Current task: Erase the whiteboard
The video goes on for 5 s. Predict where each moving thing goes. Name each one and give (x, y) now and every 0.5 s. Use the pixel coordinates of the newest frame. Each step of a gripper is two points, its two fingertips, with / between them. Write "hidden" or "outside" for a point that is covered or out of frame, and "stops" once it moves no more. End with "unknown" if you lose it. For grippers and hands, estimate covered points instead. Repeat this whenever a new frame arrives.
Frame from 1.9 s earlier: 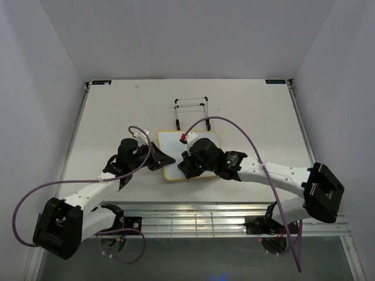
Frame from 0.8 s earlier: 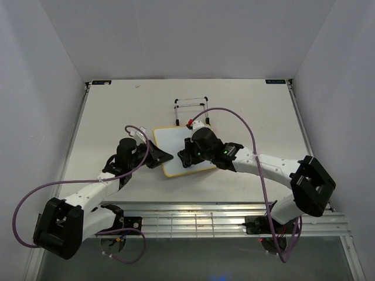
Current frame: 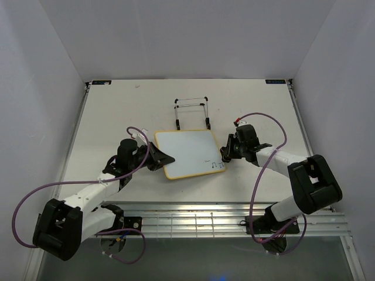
yellow-framed whiteboard: (190, 154) (191, 157) (191, 159) (192, 163) (193, 166) (193, 166) (193, 166) (190, 161) (186, 155) (185, 152) (188, 155)
blue and black eraser: (225, 155) (211, 161) (189, 163) (182, 170) (183, 176) (182, 180) (181, 184) (215, 173) (215, 170) (217, 164) (233, 161)
robot's left gripper: (174, 160)/(174, 160) (174, 162)/(175, 162) (174, 164)/(174, 163) (175, 167)/(175, 167) (175, 169)/(175, 169) (174, 169)/(174, 168) (175, 168)/(175, 168) (174, 164)/(174, 164) (172, 161)/(172, 161) stops
robot's right gripper: (224, 153)/(227, 153) (207, 161)/(210, 160) (177, 165)/(180, 164) (180, 170)/(183, 169) (183, 176)/(186, 175) (180, 176)/(183, 175) (180, 190)/(182, 187) (215, 173)/(218, 172) (214, 169)/(217, 168) (217, 163)/(220, 163) (225, 160)/(228, 160)

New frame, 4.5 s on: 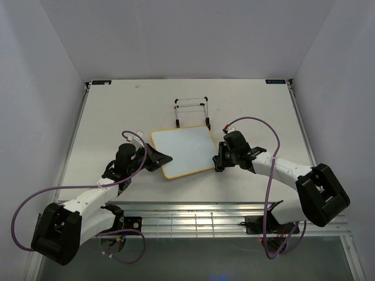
yellow-framed whiteboard: (185, 152) (188, 155) (191, 158) (192, 152) (197, 128) (203, 109) (205, 104) (205, 100) (203, 96) (193, 99) (191, 99)
blue and black eraser: (218, 163) (234, 161) (245, 159) (240, 157) (247, 160) (256, 161) stops
robot's left gripper: (171, 159)/(172, 159) (172, 159)/(172, 159) (174, 164)/(174, 163) (175, 161)/(175, 161) (177, 137)/(177, 137) (184, 119)/(185, 119) (181, 112)/(181, 112) (180, 107)/(181, 108) (180, 100)/(181, 100) (172, 103)/(172, 103) (172, 98)/(172, 98)
robot's right gripper: (218, 163)/(221, 163) (226, 160)/(229, 160) (244, 157)/(247, 157) (223, 161)/(226, 161) (254, 154)/(257, 154) (249, 161)/(259, 163) (249, 156)/(260, 157) (244, 151)/(256, 152) (242, 151)/(255, 151) stops

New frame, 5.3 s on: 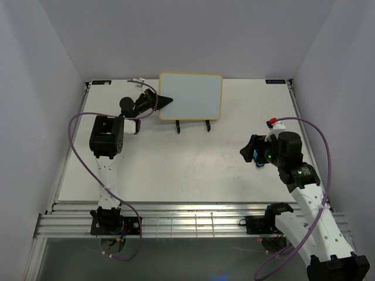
robot's left gripper: (172, 99)/(172, 99) (173, 103)/(173, 103) (174, 103)/(174, 103) (174, 103)/(174, 103) (174, 104)/(174, 104) (173, 107)/(173, 107) (169, 107)/(171, 110) (166, 109)/(170, 116) (155, 106)/(162, 109) (124, 89)/(138, 84) (105, 122)/(125, 118)
robot's right gripper: (241, 150)/(256, 149) (240, 151)/(254, 150) (238, 152)/(252, 150) (236, 152)/(250, 149) (235, 152)/(249, 149) (235, 152)/(249, 148) (235, 152)/(249, 148) (235, 151)/(249, 148) (236, 151)/(252, 148) (247, 146)/(266, 146) (259, 145)/(280, 146)

